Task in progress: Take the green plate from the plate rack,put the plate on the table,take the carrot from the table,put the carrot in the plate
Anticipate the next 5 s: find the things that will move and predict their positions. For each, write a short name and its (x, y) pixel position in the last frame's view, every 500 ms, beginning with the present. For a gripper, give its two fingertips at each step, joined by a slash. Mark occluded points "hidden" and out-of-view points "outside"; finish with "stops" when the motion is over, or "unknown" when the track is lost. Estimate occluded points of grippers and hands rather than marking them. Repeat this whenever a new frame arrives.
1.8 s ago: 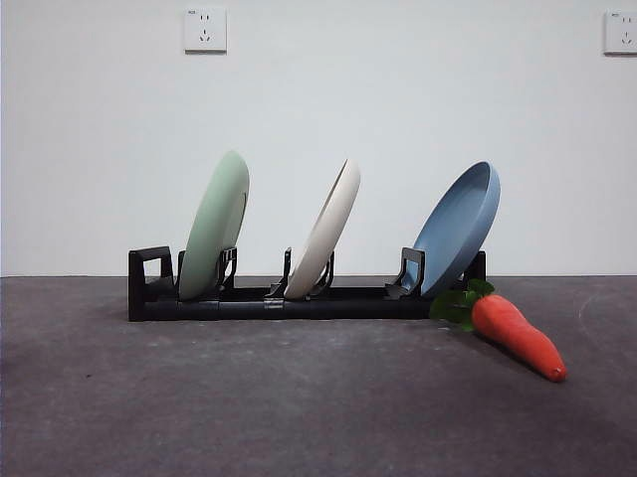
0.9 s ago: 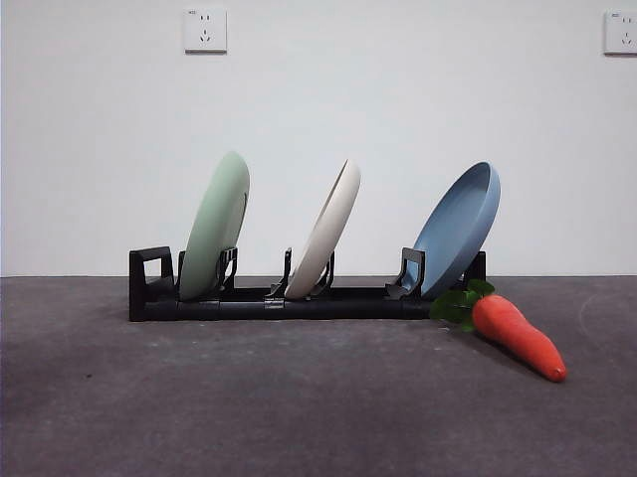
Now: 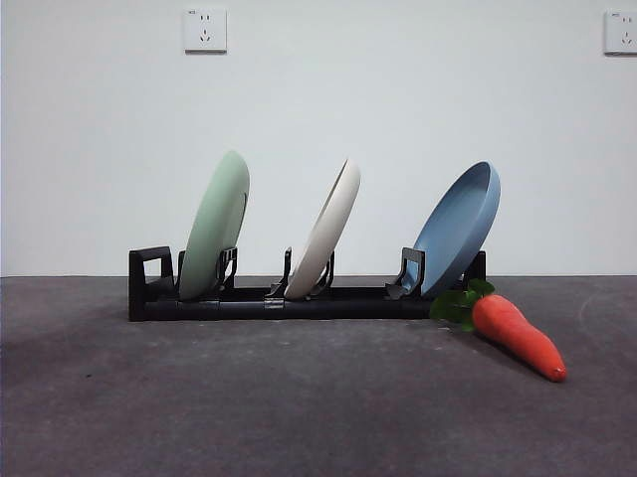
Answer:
green plate: (214, 226) (214, 226) (214, 225) (217, 215) (207, 123) (224, 118) (281, 314) (308, 344) (308, 351) stops
left gripper: outside (159, 132)/(217, 95) (207, 198)/(266, 191) (221, 177)/(240, 181) (221, 81)/(233, 79) (243, 92)/(248, 82) (284, 336)/(284, 317) (312, 367)/(315, 345) (302, 292)/(368, 330) outside outside

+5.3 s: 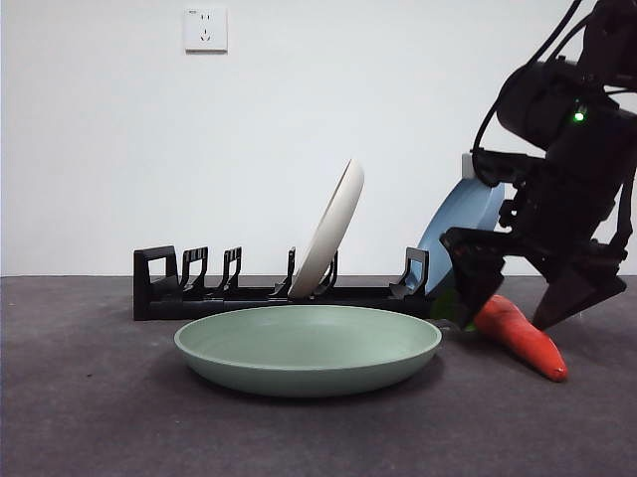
orange carrot with green leaves: (503, 328) (491, 314) (319, 298) (305, 328) stops
right gripper: (462, 329)/(535, 329) (466, 322)/(510, 307) (300, 307)/(347, 297) (280, 335)/(351, 331) (314, 159)/(412, 189) outside outside outside outside outside outside

